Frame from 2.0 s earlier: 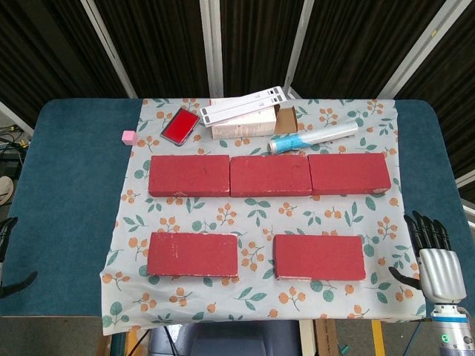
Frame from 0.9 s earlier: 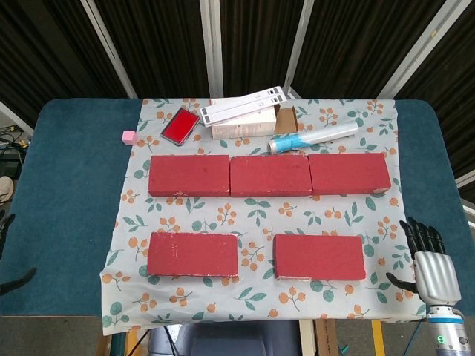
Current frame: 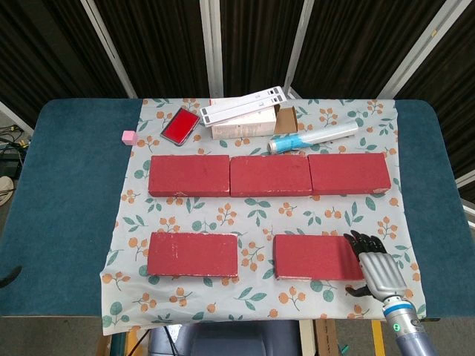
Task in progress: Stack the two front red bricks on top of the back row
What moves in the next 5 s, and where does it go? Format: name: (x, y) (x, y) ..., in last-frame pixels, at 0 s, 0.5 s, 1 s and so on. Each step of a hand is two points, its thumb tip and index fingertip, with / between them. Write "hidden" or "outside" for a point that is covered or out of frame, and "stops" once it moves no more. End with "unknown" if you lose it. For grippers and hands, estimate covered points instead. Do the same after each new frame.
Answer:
red brick with chipped corner: (319, 257) (319, 257) (318, 257) (318, 254) (319, 243) (327, 208) (312, 186) (299, 176) (299, 168) stops
right robot hand: (346, 289)/(344, 234) (324, 284)/(319, 231) (321, 280)/(310, 228) (321, 277)/(309, 229) (322, 268)/(309, 218) (324, 234)/(317, 182) (309, 211)/(301, 160) (298, 197)/(291, 151) (297, 187)/(290, 143) stops

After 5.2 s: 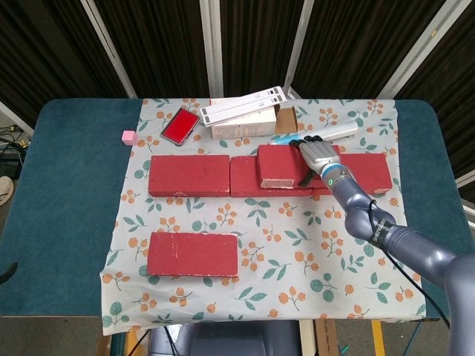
left robot hand: (16, 263)/(0, 209) (17, 263)/(0, 209) (17, 263)/(0, 209) (17, 263)/(0, 209) (15, 262)/(0, 209) (17, 262)/(0, 208) (22, 263)/(0, 209) (25, 266)/(0, 211) (40, 264)/(20, 208) (78, 255)/(75, 198) (120, 254)/(135, 198)
right robot hand: (300, 185)/(290, 142) (302, 186)/(292, 144) (305, 187)/(295, 144) (308, 188)/(298, 145) (310, 185)/(300, 140) (331, 195)/(328, 144) (365, 235)/(371, 179) (385, 277)/(397, 222) (390, 277)/(406, 224) (393, 276)/(411, 223) (396, 276)/(415, 222)

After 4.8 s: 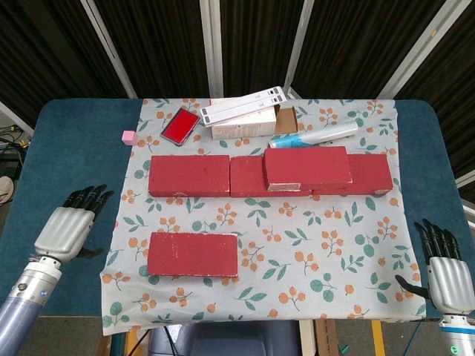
red brick with speckled edges: (193, 254) (193, 254) (193, 254) (193, 254) (193, 254) (193, 254) (193, 254) (193, 252) (192, 242) (195, 225) (198, 192)
left robot hand: (102, 250)/(114, 192) (142, 260)/(162, 207) (163, 271)/(184, 220) (177, 275)/(197, 226) (179, 277)/(200, 230) (182, 277)/(203, 230) (185, 277)/(206, 231) (185, 276)/(206, 228) (185, 267)/(206, 219) (188, 250)/(208, 200) (191, 218)/(209, 168)
right robot hand: (396, 276)/(414, 222) (397, 275)/(415, 222) (396, 275)/(415, 222) (399, 274)/(419, 221) (399, 273)/(419, 220) (399, 273)/(419, 220) (399, 271)/(422, 219) (400, 271)/(423, 219) (400, 271)/(424, 218) (399, 270)/(422, 218) (403, 268)/(428, 217)

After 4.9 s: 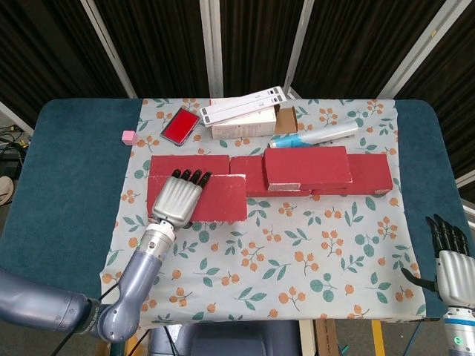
red brick with speckled edges: (197, 198) (201, 170) (211, 154) (223, 163) (217, 165) (217, 156) (216, 165) (220, 167) (225, 168) stops
left robot hand: (190, 224)/(209, 174) (196, 194)/(210, 144) (204, 176)/(221, 129) (214, 183)/(235, 140) (209, 185)/(227, 142) (209, 177)/(228, 131) (208, 185)/(226, 141) (213, 186)/(231, 143) (217, 187)/(236, 144) (221, 189)/(239, 146) (221, 190)/(238, 146)
right robot hand: (402, 268)/(426, 217) (409, 265)/(436, 216) (415, 263)/(443, 215) (418, 264)/(446, 216) (416, 263)/(445, 216) (416, 263)/(443, 215) (416, 263)/(445, 215) (416, 263)/(445, 215) (418, 263)/(446, 215) stops

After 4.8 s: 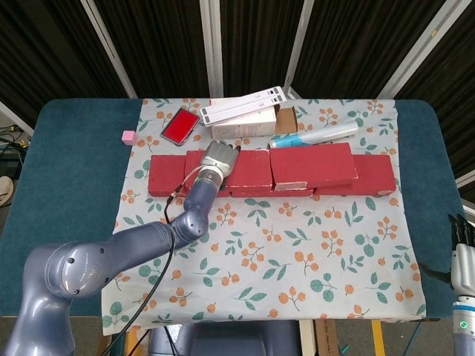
left robot hand: (221, 190)/(239, 147) (220, 189)/(237, 146) (219, 189)/(236, 145) (191, 186)/(202, 139) (159, 183)/(164, 134) (140, 198)/(149, 160) (161, 203)/(174, 166) (170, 206)/(182, 169) (173, 205)/(186, 167) (171, 204)/(184, 167) (156, 196)/(167, 153)

